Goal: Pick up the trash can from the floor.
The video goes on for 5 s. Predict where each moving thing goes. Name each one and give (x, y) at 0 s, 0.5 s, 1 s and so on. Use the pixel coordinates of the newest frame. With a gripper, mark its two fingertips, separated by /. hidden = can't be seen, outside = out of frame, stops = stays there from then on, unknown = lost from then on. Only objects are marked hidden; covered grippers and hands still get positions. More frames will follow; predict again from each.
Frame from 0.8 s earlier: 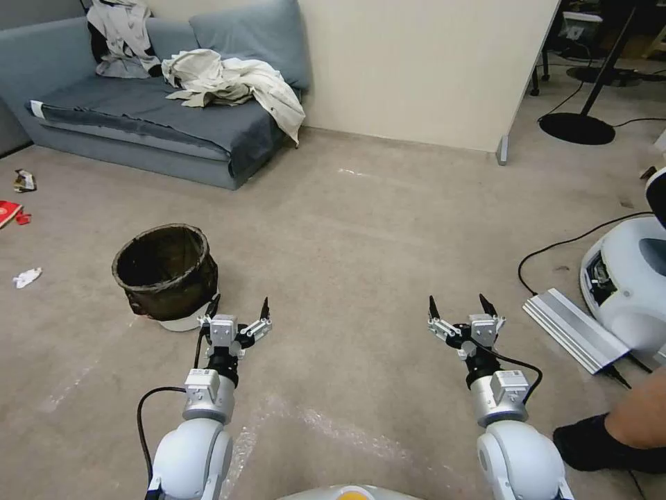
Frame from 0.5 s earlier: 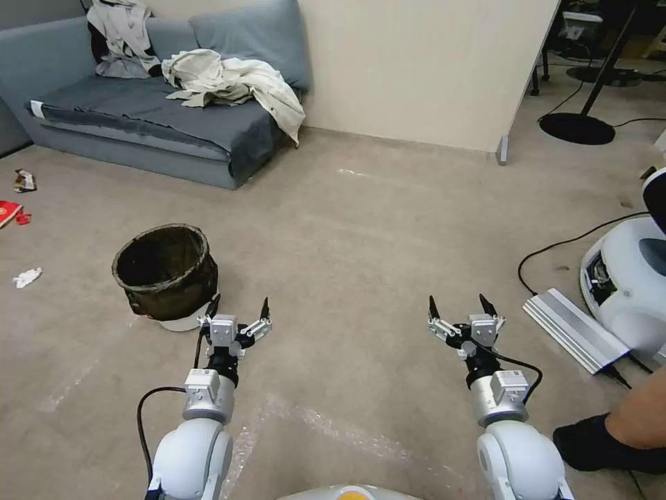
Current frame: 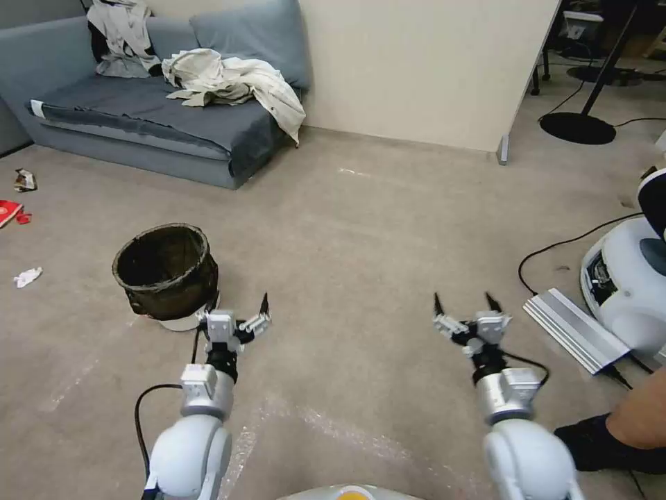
trash can with black liner: (168, 276) (168, 276) (170, 275) (200, 265) (238, 253) (259, 249) (274, 247) (284, 250) (281, 274) (278, 297) (274, 320)
robot's left gripper: (220, 293)/(268, 295) (191, 271)/(245, 268) (194, 282)/(247, 278) (191, 285)/(245, 280) (190, 286)/(244, 281) (189, 287)/(242, 281) (184, 288)/(238, 281) (179, 288)/(233, 281) stops
robot's right gripper: (483, 290)/(433, 292) (532, 258)/(474, 256) (550, 243)/(491, 241) (543, 244)/(485, 243) (539, 245)/(482, 244) (535, 245)/(480, 245) (525, 243)/(472, 246) (516, 244)/(464, 248) (515, 244)/(463, 248) (512, 245)/(461, 249) (508, 243)/(457, 248)

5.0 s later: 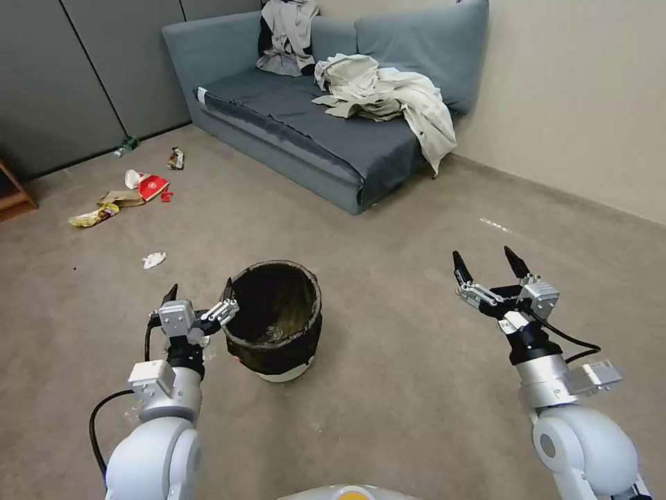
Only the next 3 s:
trash can with black liner: (274, 320) (274, 320) (274, 320) (274, 320) (275, 319) (270, 302) (267, 287)
robot's left gripper: (178, 285)/(231, 277) (198, 309)/(240, 294) (216, 319)/(249, 304) (229, 319)/(242, 313) (234, 315)/(235, 314) (223, 297)/(224, 297) (217, 285)/(218, 285)

